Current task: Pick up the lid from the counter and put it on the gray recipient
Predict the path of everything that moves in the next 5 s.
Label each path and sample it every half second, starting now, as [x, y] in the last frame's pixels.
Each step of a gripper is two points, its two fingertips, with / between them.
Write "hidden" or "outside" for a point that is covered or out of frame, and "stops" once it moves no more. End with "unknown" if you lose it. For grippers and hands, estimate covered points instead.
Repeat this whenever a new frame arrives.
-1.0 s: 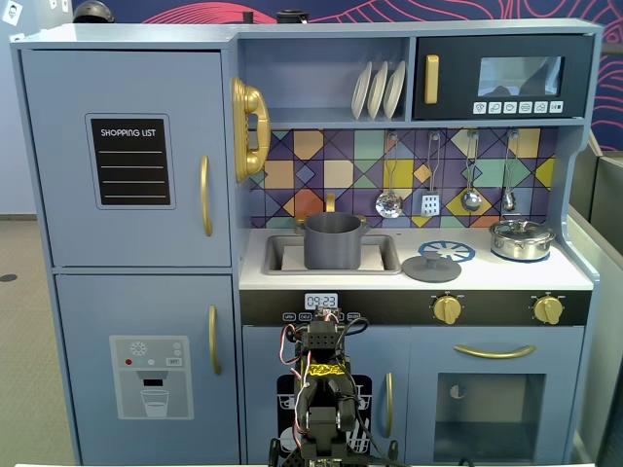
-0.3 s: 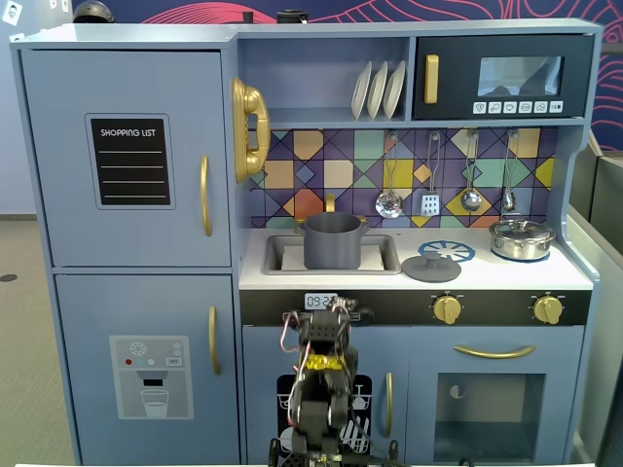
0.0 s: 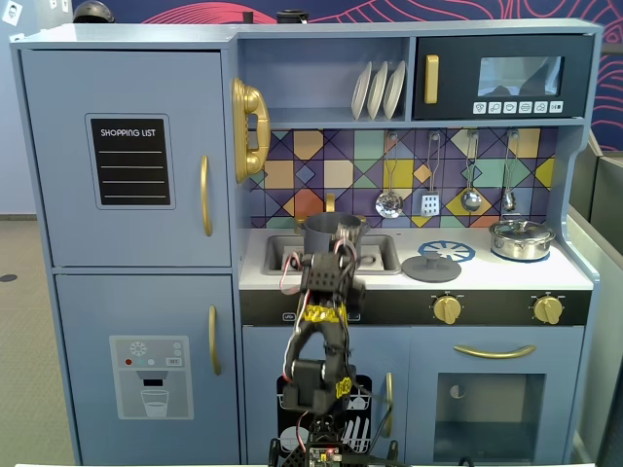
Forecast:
gray pot lid: [431, 268] [431, 268] [431, 268] [431, 268] [431, 268] [431, 268] [433, 267] [433, 251] [381, 203] [347, 210] [334, 215]
black robot gripper: [348, 270]/[357, 271] [377, 242]/[396, 245] [406, 248]/[430, 252] [412, 255]/[437, 259] [419, 263]/[443, 266] [424, 258]/[444, 260] [427, 258]/[438, 260] [425, 242]/[437, 244] [374, 195]/[386, 197] [340, 202]/[352, 202] [327, 207]/[339, 207]

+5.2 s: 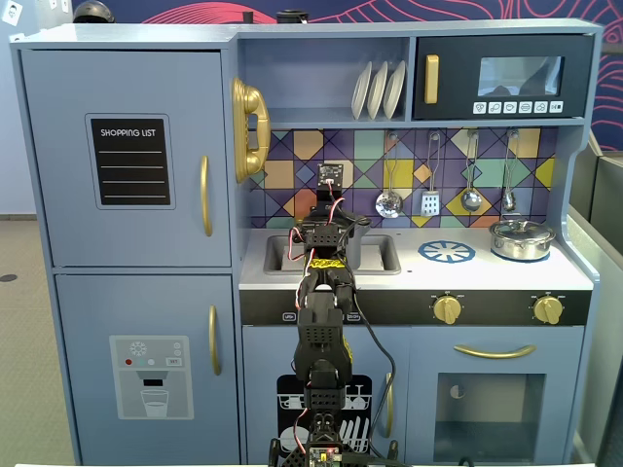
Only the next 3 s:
black robot gripper: [327, 208]/[339, 208] [324, 210]/[344, 210] [321, 222]/[343, 223] [329, 304]/[341, 305] [327, 341]/[335, 341] stops

